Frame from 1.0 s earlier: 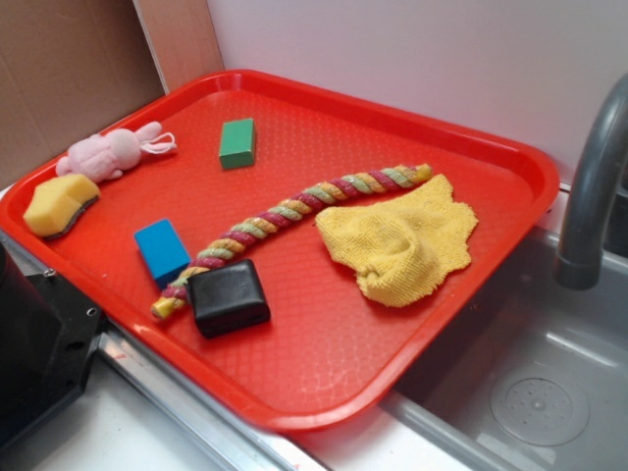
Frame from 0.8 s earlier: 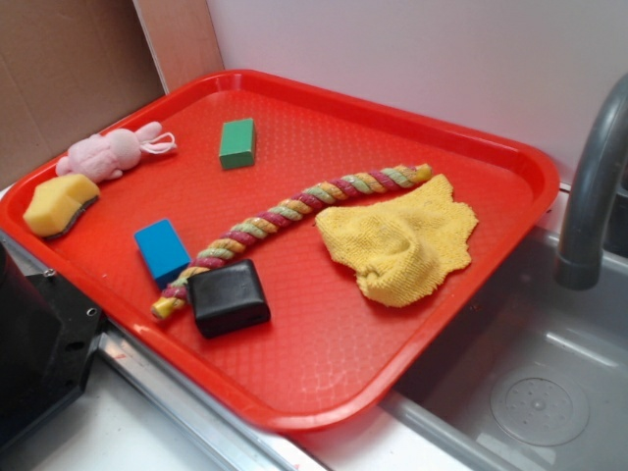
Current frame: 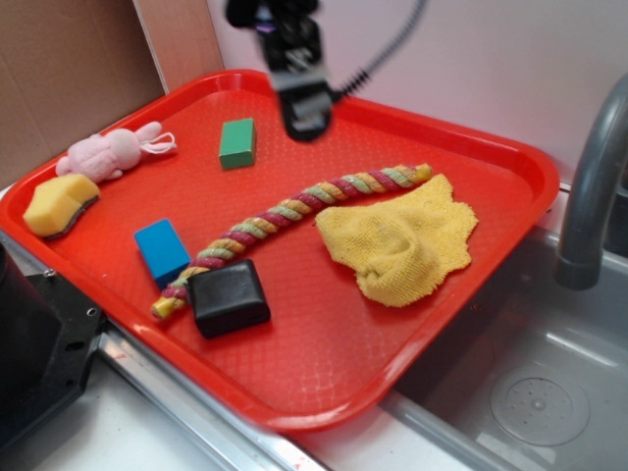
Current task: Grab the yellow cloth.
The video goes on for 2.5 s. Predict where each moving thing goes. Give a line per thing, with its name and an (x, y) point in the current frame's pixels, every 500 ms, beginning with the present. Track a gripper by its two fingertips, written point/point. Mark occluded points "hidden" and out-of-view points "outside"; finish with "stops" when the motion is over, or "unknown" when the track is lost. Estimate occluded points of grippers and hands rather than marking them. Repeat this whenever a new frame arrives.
yellow cloth: (400, 241) (400, 241) (400, 241) (375, 244) (349, 246) (324, 249)
black robot gripper: (306, 128)/(294, 64) (390, 232)/(392, 166) (416, 324)/(424, 250) (392, 317)/(402, 249) (368, 310)/(381, 248) (343, 304)/(359, 247)

